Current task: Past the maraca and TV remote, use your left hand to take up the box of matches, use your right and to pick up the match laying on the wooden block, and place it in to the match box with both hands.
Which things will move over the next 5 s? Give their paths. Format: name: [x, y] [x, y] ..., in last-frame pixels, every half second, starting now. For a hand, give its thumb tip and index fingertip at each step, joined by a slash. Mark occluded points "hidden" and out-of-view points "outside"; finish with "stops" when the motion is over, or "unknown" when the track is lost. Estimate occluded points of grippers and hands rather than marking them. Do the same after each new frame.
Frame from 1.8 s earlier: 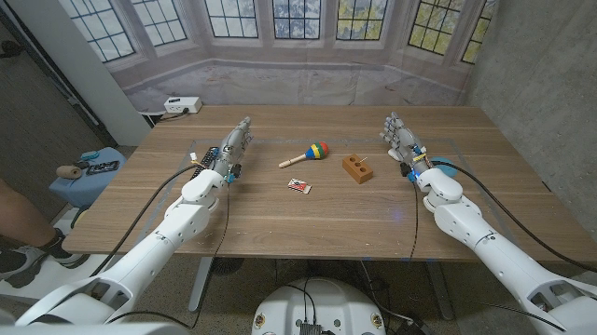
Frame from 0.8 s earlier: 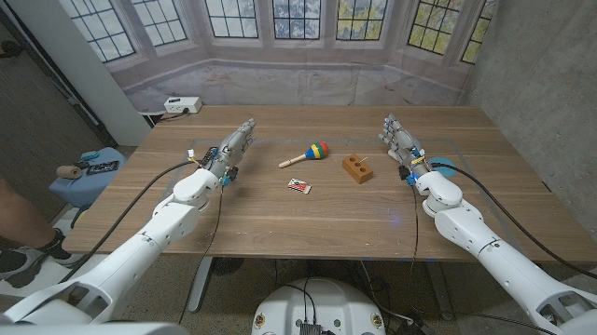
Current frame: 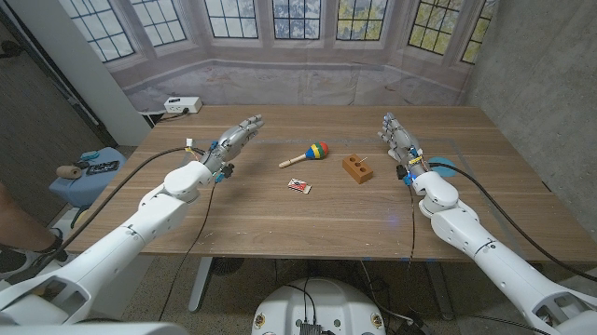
left robot hand: [257, 131]/[260, 115] [257, 128]/[261, 114] [263, 131]/[266, 116] [269, 134]/[271, 118] [275, 137]/[276, 120] [280, 138]/[281, 120] [283, 141]/[283, 119] [284, 143]/[285, 117] [284, 148]/[290, 120] [285, 155]/[295, 125] [287, 162]/[297, 129]
right robot hand: [379, 133]/[388, 114] [378, 132]/[387, 114] [379, 131]/[388, 112] [380, 130]/[389, 110] [382, 128]/[390, 109] [384, 129]/[392, 109] [385, 129]/[394, 110] [385, 130]/[395, 110] [387, 132]/[397, 111] [388, 135]/[401, 113] [389, 136]/[404, 116]

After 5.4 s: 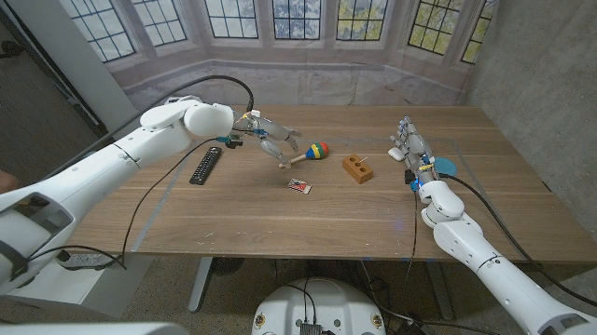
left robot hand: [289, 167]/[300, 135] [288, 172]/[303, 138] [286, 176]/[305, 140] [286, 179]/[307, 143] [286, 182]/[308, 145] [286, 183]/[307, 145] [286, 183]/[306, 145] [287, 185]/[306, 147] [288, 188]/[306, 150] [290, 189]/[306, 153] [290, 190]/[307, 155]
right robot hand: [391, 137]/[407, 117] [393, 138]/[409, 119] [395, 140]/[411, 120] [397, 141]/[414, 122] [399, 143]/[416, 125] [401, 145]/[417, 127] [402, 147]/[418, 128] [402, 149]/[419, 130] stops

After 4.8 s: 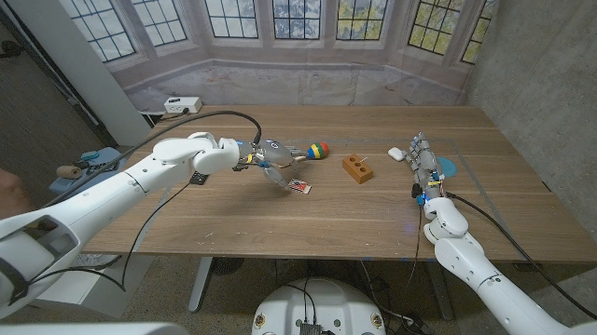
left robot hand: [290, 190]/[307, 154] [291, 191]/[308, 155] [293, 193]/[309, 158] [294, 192]/[306, 165] [295, 191]/[303, 173] [296, 192]/[302, 177] [296, 194]/[302, 178] [295, 194]/[301, 179] stops

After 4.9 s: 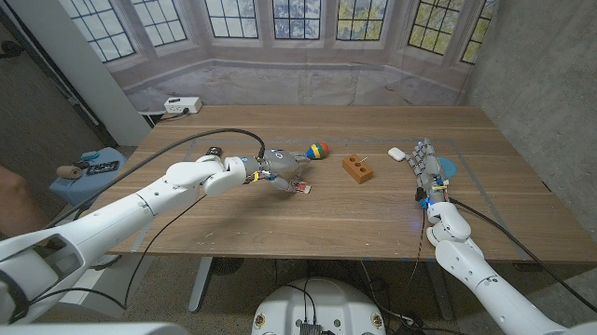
red and white matchbox: [299, 186] [301, 186] [303, 186] [304, 186] [305, 185] [306, 182] [308, 181] [308, 180] stops
left robot hand: [295, 192]/[298, 181] [298, 192]/[299, 181] [299, 193]/[301, 180] [300, 193]/[301, 180] [300, 191]/[302, 179] [301, 188]/[303, 176] [303, 186]/[305, 174] [304, 185]/[305, 173] stops
right robot hand: [406, 156]/[426, 139] [407, 156]/[427, 139] [407, 156]/[428, 140] [407, 156]/[429, 140] [407, 156]/[428, 140] [406, 157]/[424, 140] [406, 156]/[422, 138] [405, 156]/[418, 136] [404, 155]/[413, 135] [399, 150]/[409, 134] [395, 145]/[405, 134]

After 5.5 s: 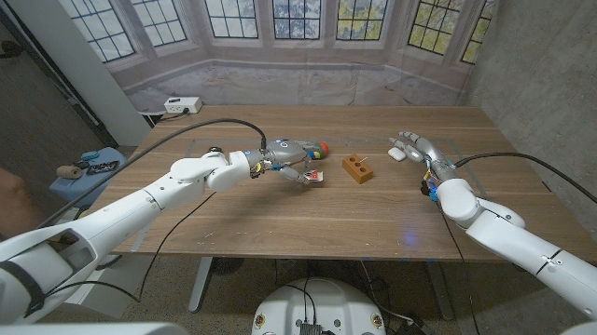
right robot hand: [390, 140]/[400, 133] [387, 142]/[397, 133] [386, 147]/[394, 134] [385, 150]/[393, 136] [385, 152]/[393, 136] [385, 153]/[393, 136] [386, 154]/[393, 136] [385, 157]/[391, 138] [382, 159]/[385, 142] [376, 161]/[376, 144] [371, 160]/[370, 146]

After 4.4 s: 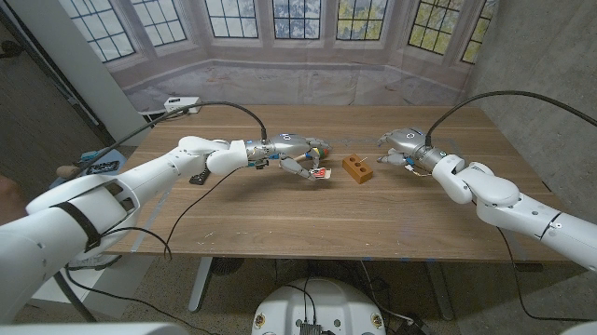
right robot hand: [377, 161]/[378, 143] [372, 160]/[371, 145] [368, 160]/[367, 147] [367, 159]/[364, 147] [365, 160]/[361, 148] [364, 160]/[358, 149] [365, 161]/[358, 152] [365, 163]/[360, 154] [365, 165]/[361, 156] stops

